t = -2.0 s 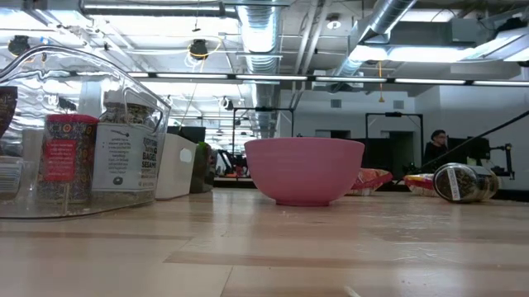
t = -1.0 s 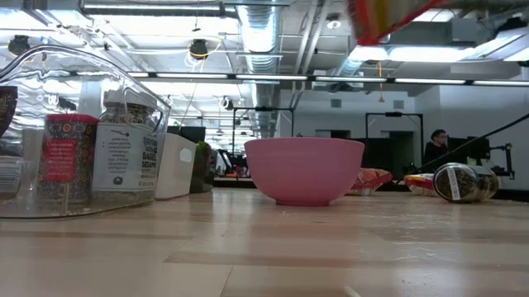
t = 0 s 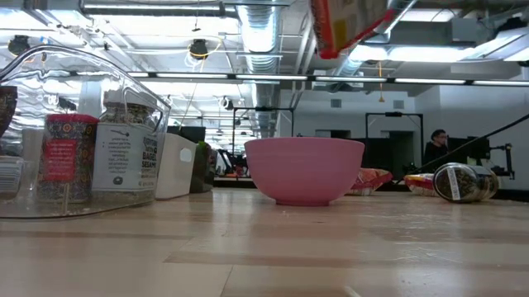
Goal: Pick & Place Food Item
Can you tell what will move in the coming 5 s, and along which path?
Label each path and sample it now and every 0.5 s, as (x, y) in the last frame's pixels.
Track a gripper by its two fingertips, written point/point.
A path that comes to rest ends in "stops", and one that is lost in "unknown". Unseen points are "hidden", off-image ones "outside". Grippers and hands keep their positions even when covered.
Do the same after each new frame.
red and white ramen packet: (348, 5) (354, 4) (322, 19) (224, 58) (164, 102) (142, 126) (124, 135) hidden hidden hidden hidden
robot's left gripper: outside outside outside (214, 27)/(214, 27) (162, 74)/(162, 74) (158, 100)/(158, 100) (139, 120)/(139, 120) (133, 123)/(129, 126) (157, 109)/(158, 110) (157, 150)/(157, 150) (159, 120)/(159, 120)

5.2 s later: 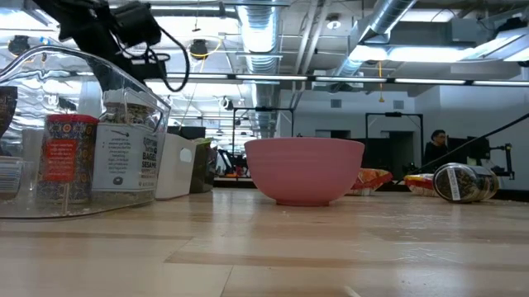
robot's left gripper: (155, 130)/(155, 130) (148, 138)/(148, 138) (175, 22)/(173, 20) outside outside outside outside outside (237, 7)/(249, 12) (237, 4)/(249, 9) (232, 5)/(244, 9)
robot's right gripper: outside outside outside outside outside outside/(392, 0) (410, 0)/(412, 12) (486, 33)/(448, 48) outside (493, 114)/(448, 106) (505, 132)/(454, 125)

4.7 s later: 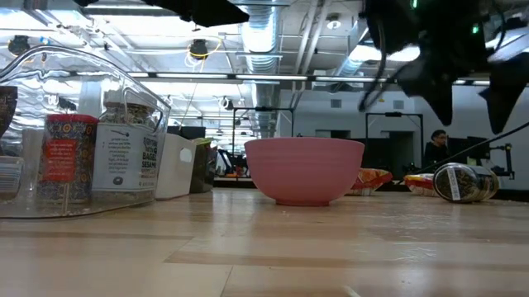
glass seasoning jar: (465, 183) (465, 183) (465, 183) (466, 183) (457, 174) (449, 166) (440, 157) hidden hidden hidden hidden
pink bowl: (304, 169) (304, 169) (304, 169) (326, 158) (323, 161) (321, 164) stops
robot's left gripper: (236, 11)/(247, 16) (232, 10)/(243, 14) (232, 10)/(243, 14) (232, 12)/(243, 16) (232, 12)/(243, 15) (232, 15)/(243, 19) (232, 16)/(242, 21) (232, 16)/(242, 21) (250, 0)/outside outside outside
robot's right gripper: (497, 124)/(448, 116) (499, 141)/(448, 133) (477, 150)/(430, 142) (498, 170)/(443, 160) (485, 176)/(437, 165) (479, 179)/(445, 168) (435, 142)/(414, 134) (410, 79)/(400, 83) outside outside outside

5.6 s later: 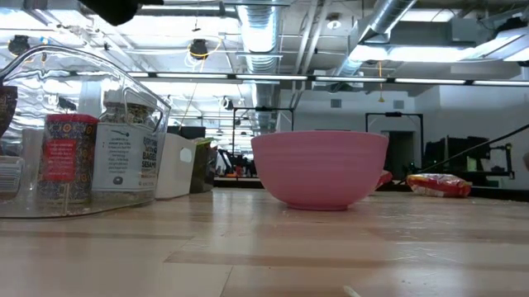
glass seasoning jar: hidden hidden hidden hidden hidden hidden (173, 7) (38, 25) hidden hidden hidden
robot's left gripper: outside outside outside outside outside outside (191, 17)/(179, 8) (67, 22)/outside outside outside outside

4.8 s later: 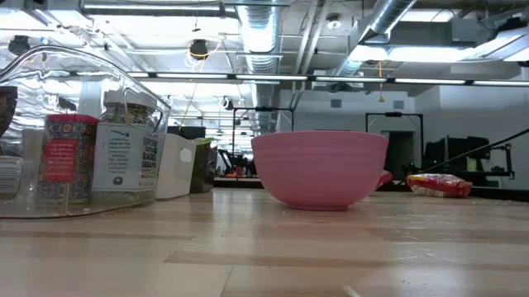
robot's left gripper: outside outside outside outside outside outside outside outside outside (190, 2)/outside outside
robot's right gripper: outside outside outside outside outside outside outside outside outside/(380, 12) (322, 66)/(337, 75) (308, 115)/(326, 119)

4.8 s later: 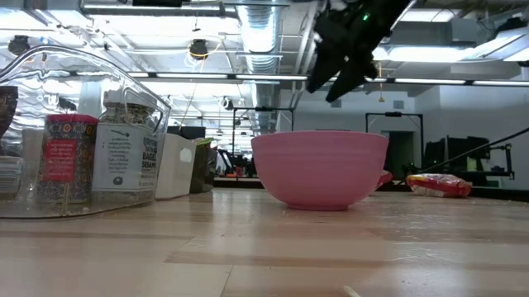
metal spoon with dark handle: hidden hidden hidden hidden hidden hidden (298, 87) (311, 44) (300, 21) (294, 16) (289, 18)
robot's left gripper: (181, 2)/outside outside outside outside outside outside outside outside outside (259, 5)/outside outside
robot's right gripper: (309, 86)/(326, 94) (305, 154)/(322, 154) (285, 175)/(301, 172) (290, 187)/(304, 183) (295, 186)/(296, 185) (298, 172)/(299, 172) (290, 99)/(290, 99) (307, 38)/(307, 38) (296, 5)/(296, 5) (286, 4)/(286, 4) (281, 8)/(281, 8)

